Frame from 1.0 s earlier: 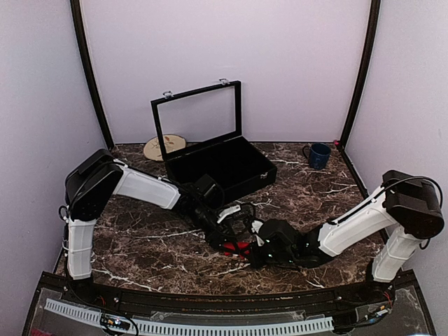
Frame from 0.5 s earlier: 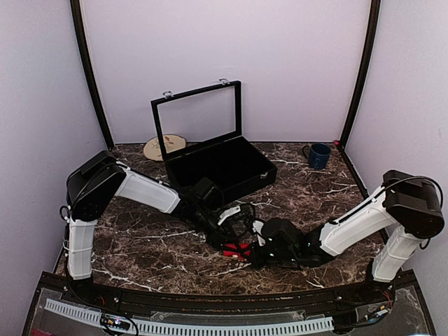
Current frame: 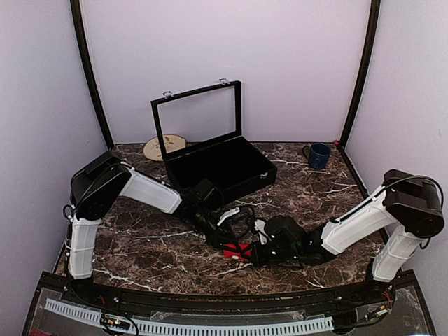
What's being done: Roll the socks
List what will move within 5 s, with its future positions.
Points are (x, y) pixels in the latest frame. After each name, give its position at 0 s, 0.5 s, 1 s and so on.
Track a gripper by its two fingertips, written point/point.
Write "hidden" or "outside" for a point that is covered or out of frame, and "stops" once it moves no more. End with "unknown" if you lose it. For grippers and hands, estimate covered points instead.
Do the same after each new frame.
red rolled sock: (237, 251) (234, 253) (233, 251) (232, 244) (222, 223) (209, 198) (197, 173) (197, 187) (198, 188) (200, 193) hidden
robot's left gripper: (238, 251)/(238, 253) (236, 252)/(236, 253) (234, 252)/(234, 254) (232, 241)/(233, 244) (232, 216)/(233, 219) (212, 163)/(215, 166) (193, 169)/(196, 172) (194, 185)/(197, 188) (195, 186)/(198, 188) (196, 195)/(200, 197) (196, 194)/(200, 195)
robot's right gripper: (242, 254)/(244, 254) (239, 256)/(244, 254) (243, 256)/(254, 254) (261, 256)/(272, 255) (267, 254)/(279, 252) (272, 245)/(284, 243) (264, 236)/(277, 234) stops

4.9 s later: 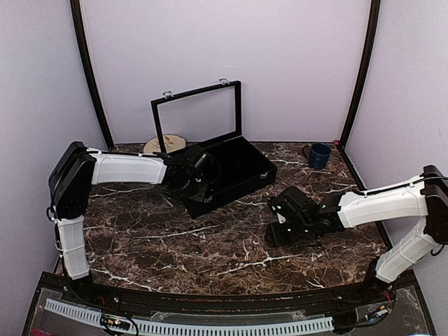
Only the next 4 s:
robot's left gripper: (195, 194)/(199, 195) (196, 196)/(200, 197) (196, 198)/(202, 199) (192, 195)/(207, 197) (188, 193)/(203, 196) (192, 184)/(201, 186) (195, 189)/(196, 189) (196, 201)/(197, 201) (199, 163)/(202, 164)
robot's right gripper: (266, 238)/(278, 235) (266, 235)/(278, 232) (264, 235)/(276, 232) (263, 234)/(275, 232) (260, 235)/(272, 232) (258, 234)/(269, 231) (258, 233)/(269, 230) (258, 233)/(270, 231) (257, 227)/(269, 224)

